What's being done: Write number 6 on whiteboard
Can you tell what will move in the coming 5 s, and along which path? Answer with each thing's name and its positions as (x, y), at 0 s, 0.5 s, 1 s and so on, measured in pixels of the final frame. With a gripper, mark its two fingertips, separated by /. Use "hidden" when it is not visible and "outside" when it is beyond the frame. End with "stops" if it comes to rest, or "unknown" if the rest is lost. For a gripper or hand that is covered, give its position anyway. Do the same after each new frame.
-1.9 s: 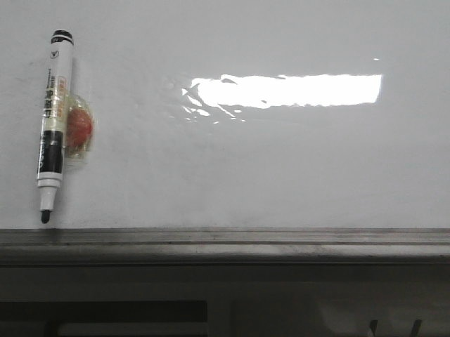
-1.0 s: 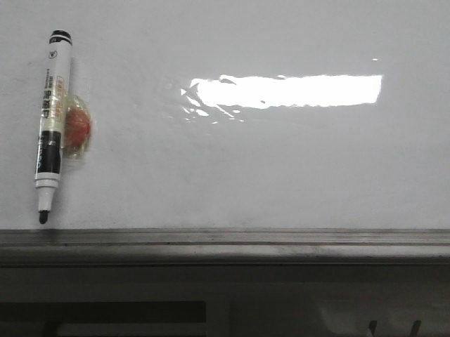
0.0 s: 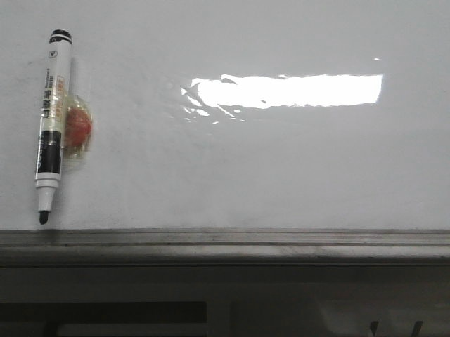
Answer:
black whiteboard marker with taped red magnet: (54, 125) (54, 125) (54, 125) (54, 125) (54, 125) (54, 125) (54, 125) (60, 125) (73, 127) (90, 125) (146, 73)
left gripper: outside outside outside outside outside outside outside (89, 159)/(75, 151) (91, 164)/(76, 158) (100, 169)/(85, 161) (140, 130)/(124, 121)

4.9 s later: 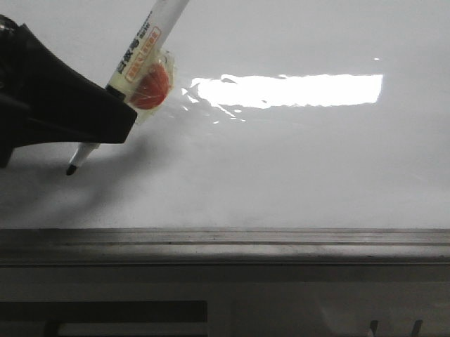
black whiteboard marker with taped red magnet: (134, 72) (196, 78) (209, 87) (205, 81) (210, 48) (214, 15) (181, 7) (203, 43) (200, 67) (166, 71) (152, 73)
left gripper: (131, 127)/(115, 121) (179, 140)/(160, 123) (195, 148)/(176, 129) (197, 143)/(177, 125) outside outside outside outside outside outside (139, 128)/(107, 84)
right gripper: outside (419, 44)/(439, 42) (211, 53)/(271, 48) (202, 32)/(229, 36) outside outside outside outside (197, 26)/(228, 32) (158, 27)/(194, 31) (141, 21)/(183, 24)

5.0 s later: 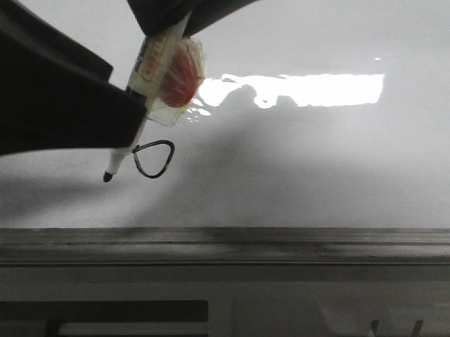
black whiteboard marker with taped red magnet: (152, 73) (153, 77) (156, 77) (92, 98) (44, 113) (58, 103) stops
left gripper: (139, 128)/(107, 84) (160, 150)/(142, 133) (163, 151)/(146, 136) (108, 158)/(90, 152) (67, 161)/(47, 163) (81, 143)/(52, 153) (82, 142)/(52, 152) (43, 78)/(20, 88) (20, 39)/(0, 49) outside outside

